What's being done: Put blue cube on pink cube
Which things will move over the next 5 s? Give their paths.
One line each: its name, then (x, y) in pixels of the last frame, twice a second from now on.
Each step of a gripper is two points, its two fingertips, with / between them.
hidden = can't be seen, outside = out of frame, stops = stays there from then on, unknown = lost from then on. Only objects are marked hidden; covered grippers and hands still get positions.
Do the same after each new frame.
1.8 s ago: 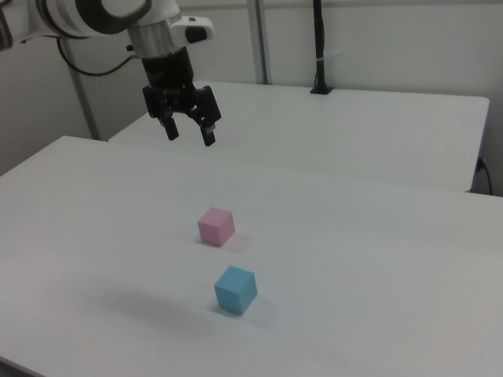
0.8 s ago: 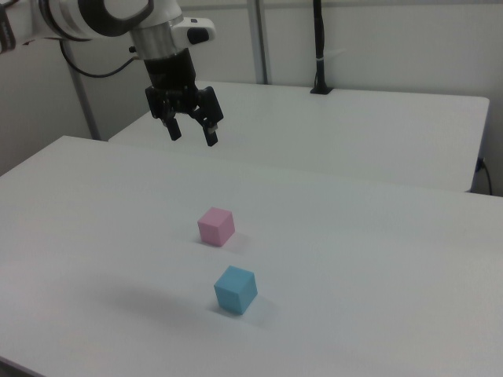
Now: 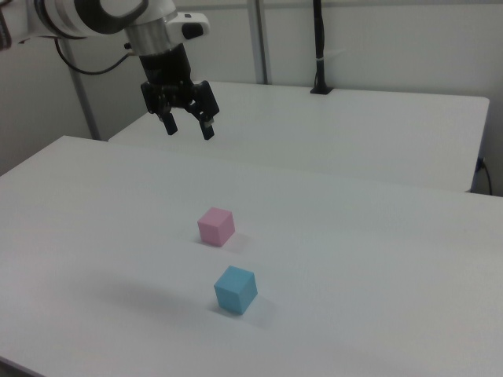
gripper: (210, 139)/(176, 135) (203, 132)/(169, 127) (201, 131)/(167, 126) (199, 132)/(166, 127) (196, 133)/(162, 128) (191, 140)/(157, 135) (186, 166)/(148, 161) (226, 221)/(187, 214) (238, 257)/(202, 249) (252, 280)/(217, 272) (253, 291)/(223, 284)

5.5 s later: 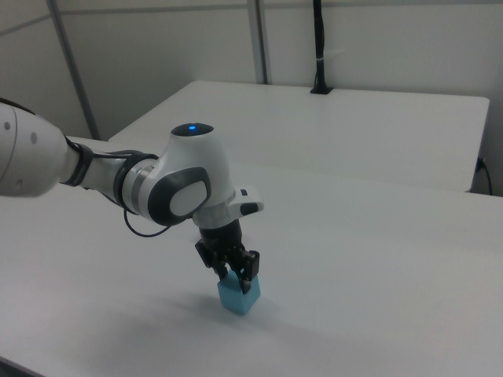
blue cube: (239, 291) (219, 239) (200, 188) (196, 175) (200, 186) (205, 196) (213, 207) stops
gripper: (247, 291)/(229, 285) (233, 252)/(213, 246) (206, 186)/(186, 180) (205, 153)/(186, 148) (205, 176)/(188, 172) (212, 195)/(195, 193) (218, 207)/(202, 204) (215, 208)/(200, 206) (223, 206)/(197, 202) (226, 178)/(201, 173) (194, 140)/(170, 132)

